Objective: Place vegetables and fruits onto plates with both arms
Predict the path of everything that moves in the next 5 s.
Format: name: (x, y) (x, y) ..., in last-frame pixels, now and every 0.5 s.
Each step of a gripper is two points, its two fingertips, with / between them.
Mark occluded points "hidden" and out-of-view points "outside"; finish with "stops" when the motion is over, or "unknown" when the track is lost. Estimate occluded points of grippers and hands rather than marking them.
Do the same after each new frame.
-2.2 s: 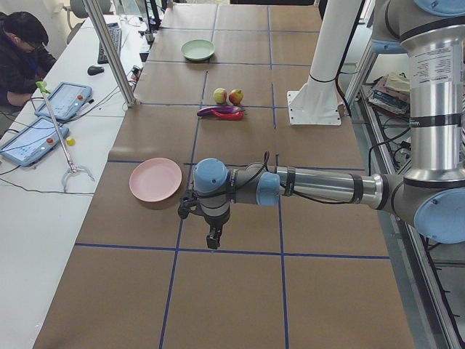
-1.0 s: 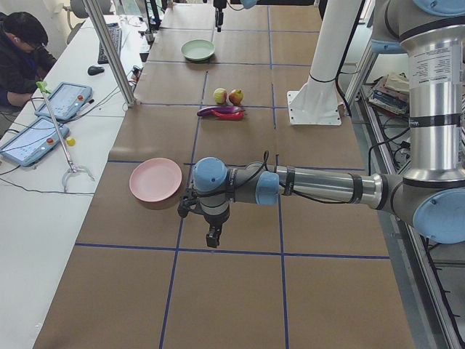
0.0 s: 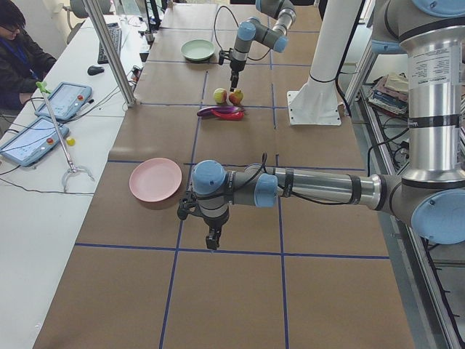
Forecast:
red pomegranate: (235, 97) (235, 97) (232, 86) (229, 74) (219, 57) (205, 38) (204, 41) (205, 44) stops
robot's right gripper: (231, 95)/(232, 85) (232, 101)/(232, 90) (234, 103)/(234, 92) (232, 85)/(232, 76) (214, 57)/(213, 49) (205, 41)/(202, 35) (205, 46)/(202, 41) (203, 48)/(200, 41) (199, 56)/(198, 50) (207, 82)/(208, 73) (220, 98)/(220, 88)

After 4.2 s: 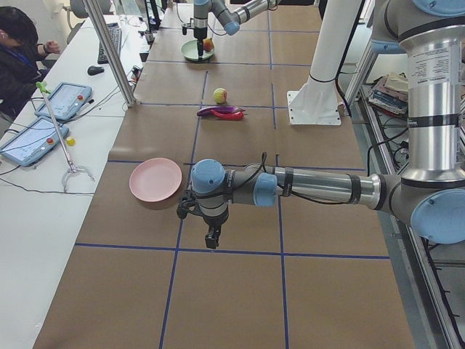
yellow-green peach: (220, 95) (220, 95) (220, 95) (216, 87) (207, 70) (198, 54) (191, 44) (188, 47) stops
robot's left gripper: (216, 244)/(223, 220) (216, 245)/(223, 220) (216, 245)/(223, 221) (216, 246)/(223, 221) (216, 246)/(223, 221) (216, 245)/(223, 221) (216, 245)/(223, 221) (216, 244)/(223, 220) (210, 237)/(219, 213) (185, 207)/(197, 186) (194, 158)/(201, 140)
robot's right gripper: (201, 65)/(200, 58) (214, 92)/(214, 82) (221, 100)/(222, 89) (222, 101)/(222, 91) (211, 89)/(211, 82) (196, 58)/(194, 51) (198, 44)/(195, 38) (198, 42)/(194, 35) (199, 23)/(197, 16) (226, 12)/(225, 6) (241, 9)/(241, 4)

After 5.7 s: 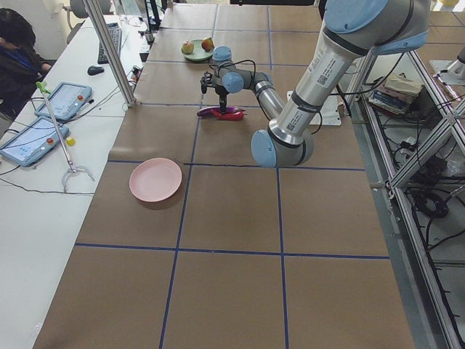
purple eggplant: (219, 111) (219, 111) (219, 111) (207, 115) (182, 125) (167, 140) (160, 161) (154, 182) stops
robot's left gripper: (223, 116)/(224, 104) (227, 112)/(227, 102) (229, 114)/(229, 106) (221, 107)/(221, 103) (195, 116)/(196, 112) (175, 153)/(177, 149) (165, 183)/(167, 179) (159, 186)/(166, 174) (181, 148)/(185, 134) (220, 126)/(219, 114) (232, 119)/(230, 109)

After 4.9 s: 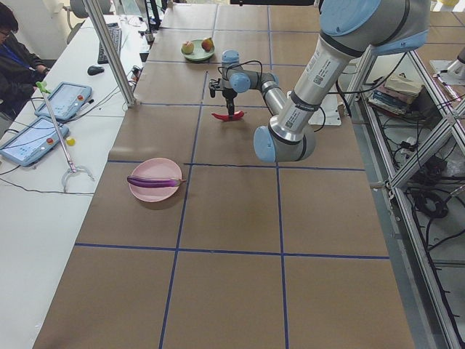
red chili pepper: (229, 116) (229, 116) (228, 116) (210, 127) (173, 151) (155, 165) (156, 171) stops
robot's left gripper: (231, 119)/(229, 109) (235, 120)/(234, 114) (236, 120)/(235, 116) (214, 122)/(214, 118) (172, 154)/(173, 151) (161, 171)/(164, 163) (151, 183)/(160, 166) (156, 224)/(169, 202) (198, 252)/(206, 225) (207, 255)/(214, 228) (211, 258)/(218, 231)

